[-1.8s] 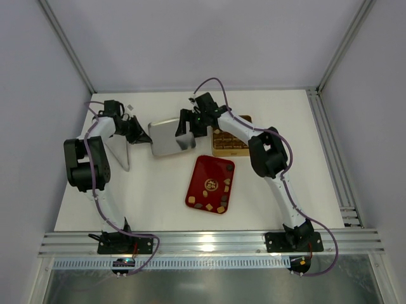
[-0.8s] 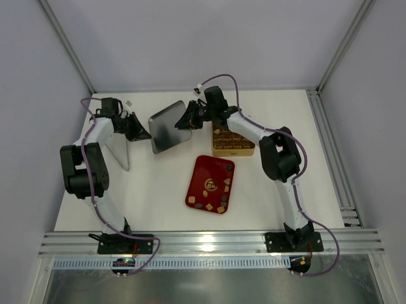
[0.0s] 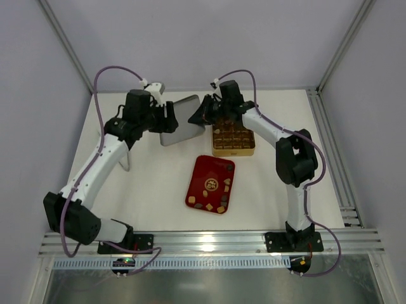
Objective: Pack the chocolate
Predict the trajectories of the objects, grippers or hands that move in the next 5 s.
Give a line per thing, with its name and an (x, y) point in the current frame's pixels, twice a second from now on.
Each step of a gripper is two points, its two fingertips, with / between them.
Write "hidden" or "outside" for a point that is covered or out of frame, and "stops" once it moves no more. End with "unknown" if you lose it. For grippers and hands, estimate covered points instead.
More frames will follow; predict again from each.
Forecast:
yellow bear-print tin lid with silver underside: (181, 120) (196, 123) (198, 125) (199, 124) (200, 122) (211, 125) (215, 120) (232, 118) (234, 120) (233, 125) (231, 128)
robot's left gripper: (162, 123)/(177, 124) (190, 137)/(205, 151) (195, 134)/(204, 149) (200, 134)/(202, 137) (202, 134)/(203, 135) (211, 135)/(212, 136) (218, 126)/(219, 127) (228, 116)/(228, 116) (226, 119)/(226, 118) (224, 120)/(224, 120) (221, 124)/(222, 123)
robot's right gripper: (189, 122)/(191, 123) (203, 123)/(204, 124) (206, 126)/(207, 127) (207, 128)/(208, 129) (205, 121)/(213, 131) (227, 96)/(235, 110) (253, 91)/(262, 105) (256, 112)/(270, 124) (252, 122)/(266, 133) (246, 126)/(260, 136) (244, 127)/(258, 137)

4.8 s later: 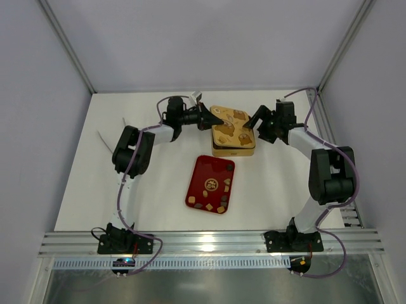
yellow bear-print tin lid with silver underside: (232, 127) (230, 128) (228, 129) (227, 130) (226, 130) (225, 130) (223, 130) stops
yellow tin box of chocolates: (233, 136) (233, 136) (233, 136) (233, 136) (233, 136) (232, 136) (230, 136) (228, 136) (225, 136) stops
robot's left gripper: (223, 123)/(223, 123) (220, 123)/(220, 123) (217, 129)/(218, 126) (213, 133)/(216, 128) (212, 133)/(216, 127) (209, 134)/(214, 128) (206, 132)/(213, 126) (203, 137)/(211, 131) (201, 132)/(210, 128) (201, 135)/(211, 132) (201, 135)/(212, 132)
robot's right gripper: (245, 126)/(259, 136) (243, 127)/(257, 137) (243, 127)/(257, 137) (243, 127)/(257, 137) (240, 130)/(254, 138) (238, 130)/(252, 137) (235, 129)/(250, 136) (233, 130)/(248, 136) (231, 131)/(246, 137) stops

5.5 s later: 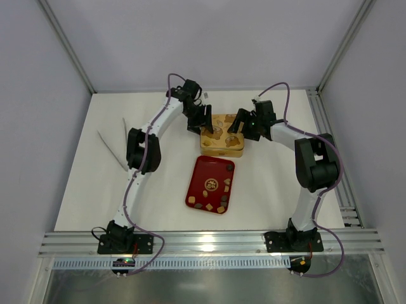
robot's right gripper: (228, 132)/(243, 137) (228, 133)/(243, 138) (229, 136)/(243, 140) (230, 137)/(244, 141) (231, 141)/(245, 145) (232, 143)/(245, 147) (232, 144)/(243, 147) (231, 144)/(243, 148) (232, 148)/(244, 152) (233, 142)/(243, 148) (232, 128)/(244, 135)

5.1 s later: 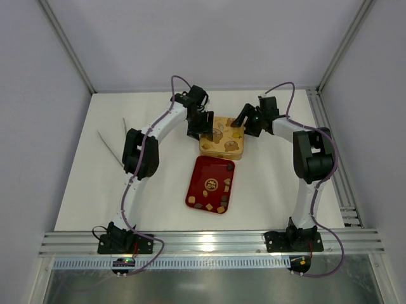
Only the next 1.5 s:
robot's left gripper: (200, 140)/(212, 140) (200, 140)/(211, 140) (197, 140)/(211, 138) (190, 118)/(204, 116)
robot's right gripper: (232, 126)/(244, 133) (236, 121)/(242, 125) (233, 122)/(245, 128) (240, 106)/(256, 113)

